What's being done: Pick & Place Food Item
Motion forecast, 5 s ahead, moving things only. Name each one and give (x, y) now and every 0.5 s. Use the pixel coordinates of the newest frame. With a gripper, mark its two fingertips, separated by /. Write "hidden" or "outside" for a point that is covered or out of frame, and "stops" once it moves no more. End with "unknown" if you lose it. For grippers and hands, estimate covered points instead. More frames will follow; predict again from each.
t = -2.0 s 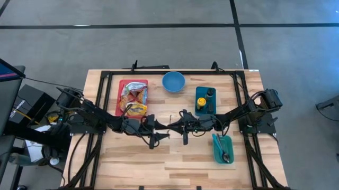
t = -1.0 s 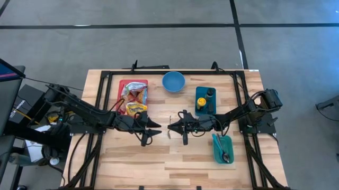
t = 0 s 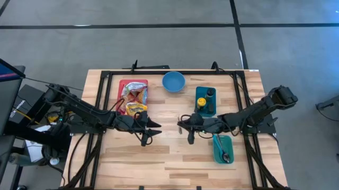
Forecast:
metal spoon: (180, 125) (191, 125) (205, 132) (215, 138) (219, 143) (221, 147) stops
robot's right gripper: (177, 124)/(177, 123) (190, 123)/(190, 123) (203, 129)/(204, 129) (213, 136)/(213, 135) (216, 141)/(216, 141) (218, 145)/(219, 144) (219, 144)/(219, 144) stops

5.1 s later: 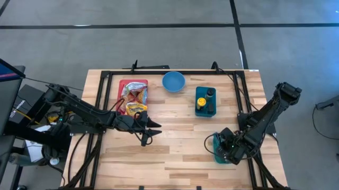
robot's left gripper: (161, 127)/(162, 132) (161, 127)/(162, 132) (161, 127)/(162, 132) (161, 127)/(162, 132) (161, 127)/(162, 132) (161, 127)/(162, 132) (161, 127)/(162, 132) (161, 126)/(162, 132) (163, 113)/(164, 118) (153, 104)/(153, 108) (147, 105)/(148, 106)
robot's right gripper: (219, 146)/(222, 144) (218, 150)/(221, 147) (217, 151)/(217, 151) (198, 136)/(198, 136) (186, 142)/(186, 142) (178, 134)/(178, 134) (177, 119)/(177, 119) (181, 109)/(181, 109) (180, 111)/(180, 111) (181, 109)/(181, 109) (180, 112)/(180, 112)

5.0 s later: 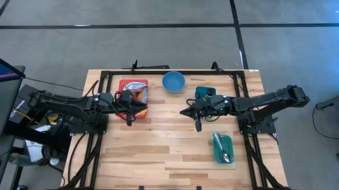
robot's left gripper: (147, 105)/(148, 106) (149, 105)/(149, 105) (149, 105)/(149, 105) (149, 105)/(149, 105) (149, 105)/(149, 105) (149, 105)/(149, 105) (149, 105)/(149, 105) (149, 105)/(149, 105) (149, 105)/(149, 105) (147, 104)/(147, 104) (135, 99)/(135, 99)
robot's right gripper: (180, 112)/(180, 112) (174, 118)/(174, 118) (176, 114)/(176, 114) (191, 102)/(191, 102) (212, 97)/(212, 97) (223, 95)/(223, 95) (225, 100)/(225, 100) (220, 103)/(220, 103) (216, 106)/(216, 106) (212, 109)/(212, 109) (212, 109)/(212, 109)

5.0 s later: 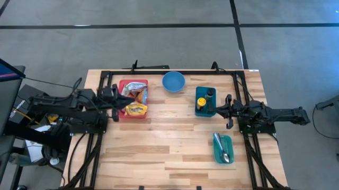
robot's left gripper: (135, 99)/(135, 99) (128, 96)/(128, 96) (122, 95)/(122, 95) (119, 94)/(119, 94) (113, 93)/(113, 93) (107, 92)/(107, 92) (109, 92)/(109, 92) (121, 102)/(121, 102) (128, 109)/(128, 109) (131, 112)/(131, 112) (133, 114)/(133, 114)

